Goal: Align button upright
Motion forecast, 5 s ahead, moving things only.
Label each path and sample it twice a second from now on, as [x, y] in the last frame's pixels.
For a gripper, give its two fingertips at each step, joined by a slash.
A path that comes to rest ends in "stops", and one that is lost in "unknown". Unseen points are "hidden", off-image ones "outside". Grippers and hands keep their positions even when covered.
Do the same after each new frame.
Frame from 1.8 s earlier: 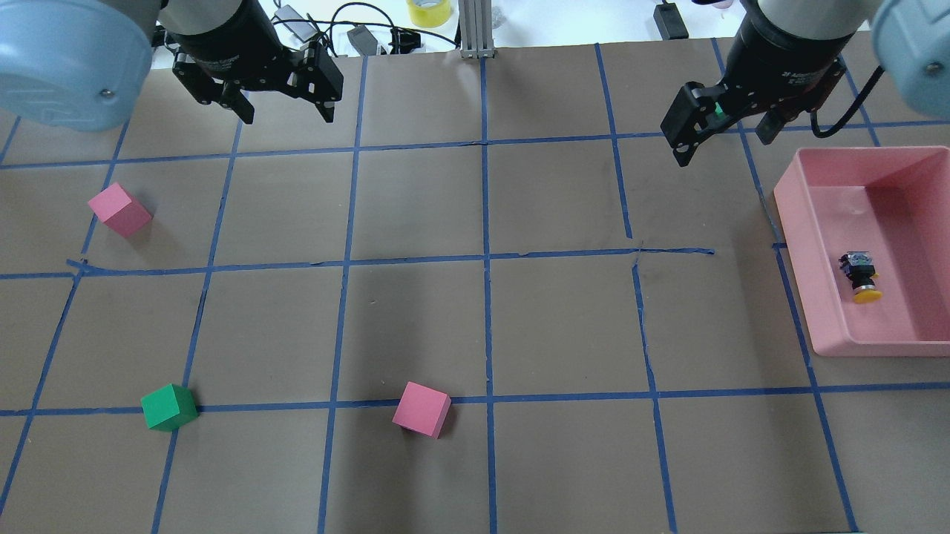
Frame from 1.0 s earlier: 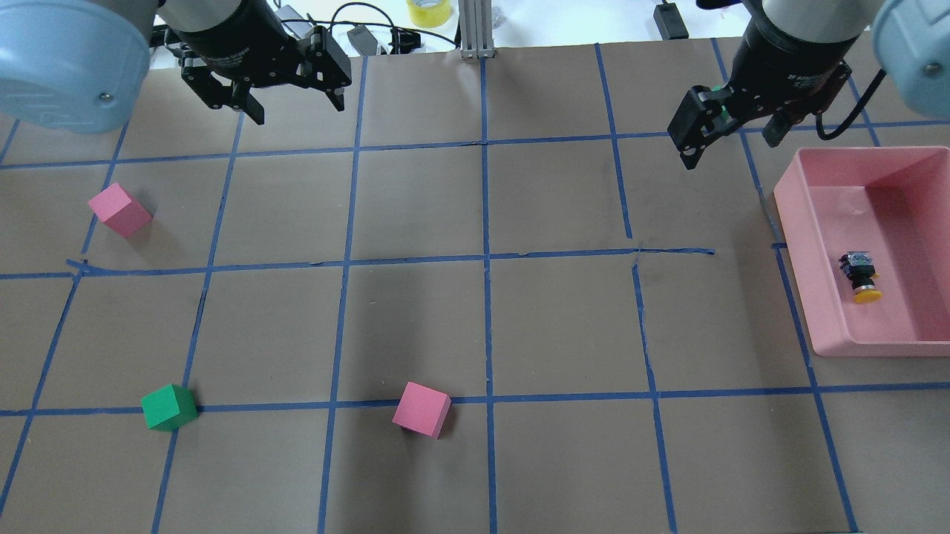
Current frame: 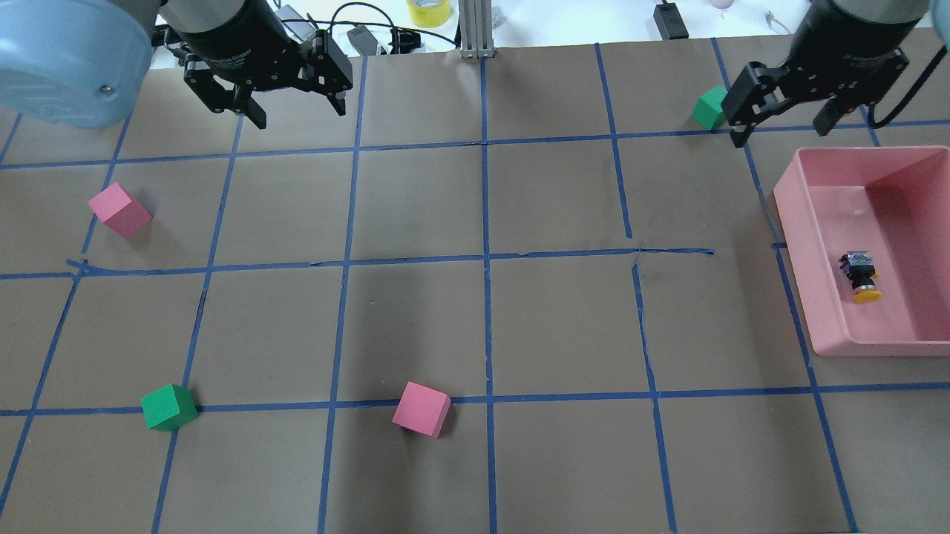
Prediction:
robot's left gripper: [266, 122]/[340, 109] [250, 122]/[325, 113] [245, 124]/[322, 120] [248, 126]/[324, 123] stops
robot's right gripper: [736, 142]/[814, 132] [823, 142]/[897, 143] [875, 170]/[943, 172] [864, 216]/[925, 219] [858, 237]/[916, 239] [845, 250]/[900, 253] [839, 255]/[892, 259] [834, 254]/[887, 258] stops

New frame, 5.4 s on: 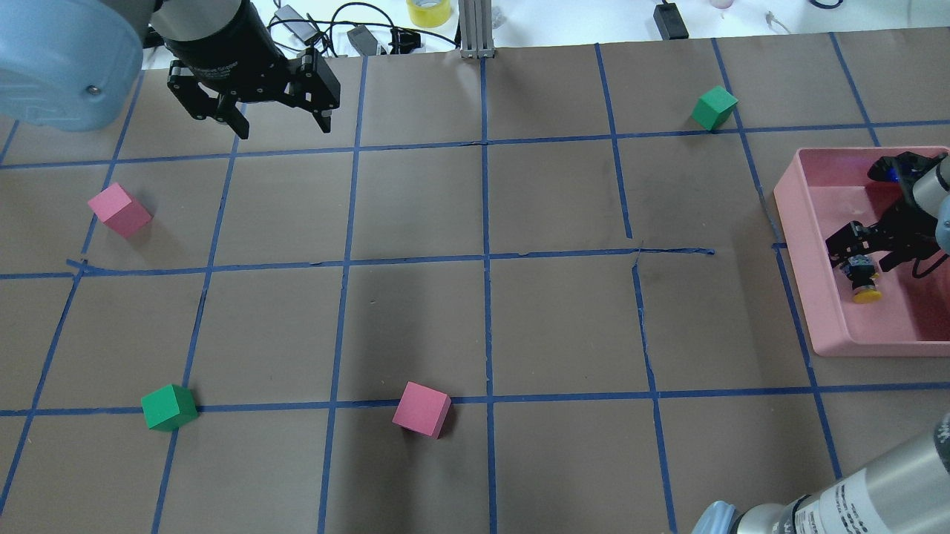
black push button with yellow cap: [861, 276] [861, 276] [861, 276] [865, 274] [881, 261] [890, 226] [873, 157] [712, 155] [590, 185] [485, 234] [471, 253]
robot's right gripper: [830, 264]/[882, 267] [827, 268]/[879, 271] [830, 270]/[874, 272] [846, 265]/[869, 265] [862, 250]/[887, 250] [880, 201]/[907, 198] [827, 146]/[856, 141] [663, 151]/[691, 147] [532, 187]/[557, 184] [467, 227]/[491, 224] [456, 244]/[479, 241]

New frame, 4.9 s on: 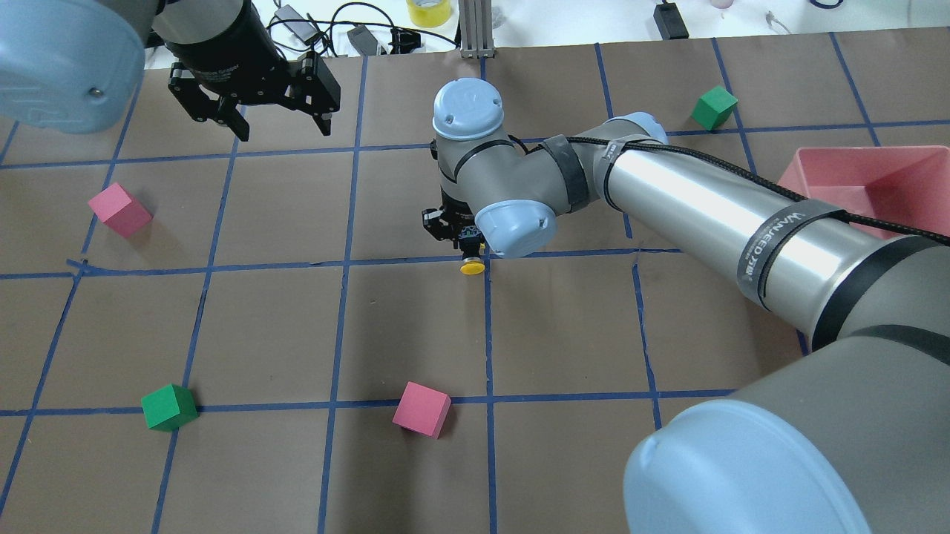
robot's left gripper: [249, 135]/[325, 129] [249, 135]/[325, 129] [249, 136]/[325, 130] [249, 135]/[325, 129] [250, 138]/[325, 132] [256, 157]/[330, 151] [265, 179]/[336, 173] [296, 202]/[362, 188] [356, 238]/[416, 214] [406, 269]/[454, 236] [431, 270]/[475, 237]
robot's right gripper: [456, 242]/[479, 240] [459, 252]/[481, 249] [455, 254]/[484, 251] [442, 245]/[494, 239] [444, 226]/[499, 219] [495, 200]/[553, 191] [603, 168]/[670, 154] [635, 158]/[709, 139] [636, 159]/[711, 140] [645, 157]/[719, 139] [658, 154]/[733, 138]

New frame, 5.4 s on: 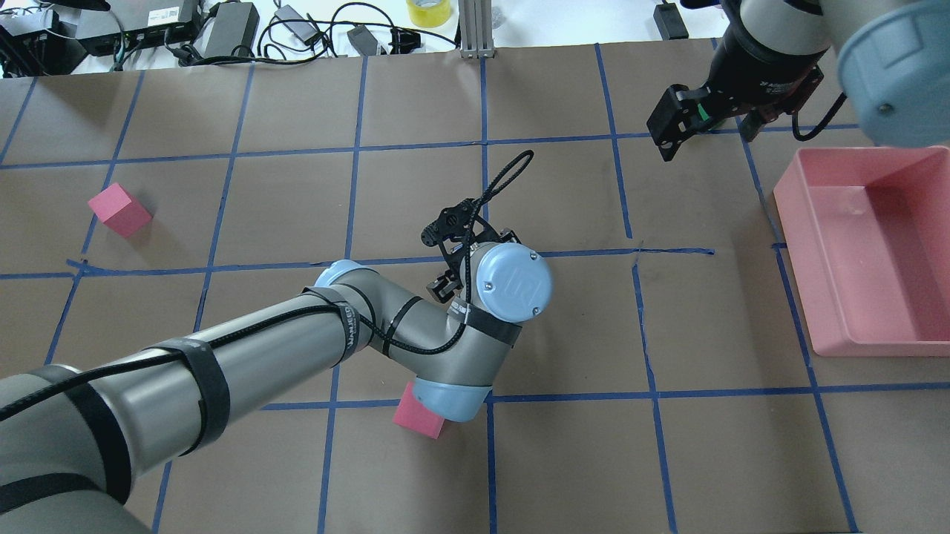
black push button with yellow cap: hidden hidden [472, 267] [472, 267] hidden [490, 236] stops
robot's left gripper: [442, 275]/[484, 243] [450, 279]/[486, 254] [456, 276]/[479, 262] [465, 267]/[481, 258] [465, 233]/[482, 223] [472, 227]/[485, 212] [494, 248]/[499, 229] [485, 247]/[489, 228] [490, 257]/[494, 238] [491, 252]/[495, 234] [485, 258]/[494, 223]
robot's right gripper: [666, 154]/[740, 137] [688, 149]/[762, 134] [691, 149]/[765, 134] [691, 149]/[764, 135] [690, 149]/[763, 135] [688, 152]/[760, 138] [688, 152]/[760, 138] [687, 152]/[760, 138] [688, 152]/[761, 138] [689, 150]/[761, 136] [690, 145]/[763, 130]

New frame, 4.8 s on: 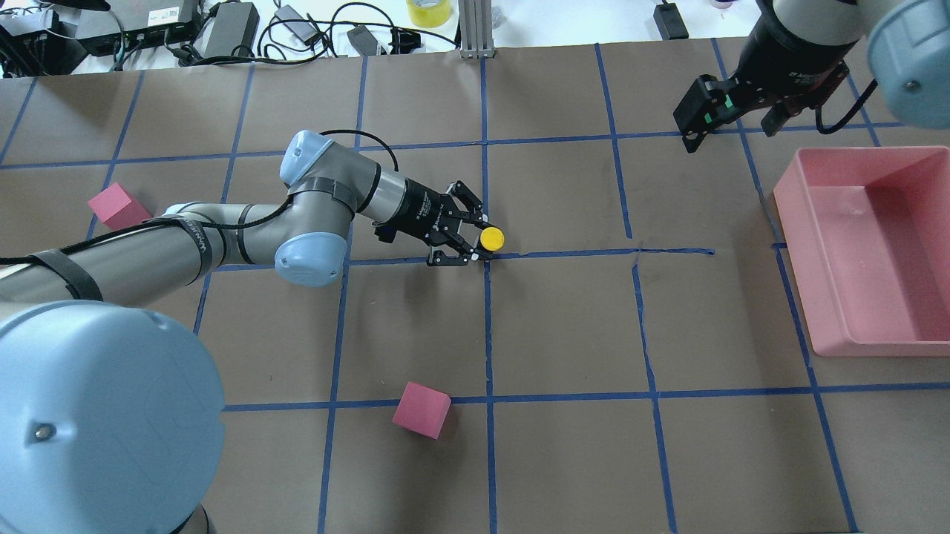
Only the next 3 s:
robot's left gripper: [489, 253]/[494, 232] [479, 245]/[490, 195] [464, 212]/[480, 157] [414, 187]/[458, 135] [309, 184]/[384, 155] [231, 187]/[312, 178] [218, 169]/[296, 160]
robot's right gripper: [690, 146]/[763, 132] [689, 143]/[763, 129] [689, 143]/[762, 129] [682, 141]/[756, 126] [635, 137]/[712, 121] [623, 147]/[699, 131] [622, 150]/[698, 135]

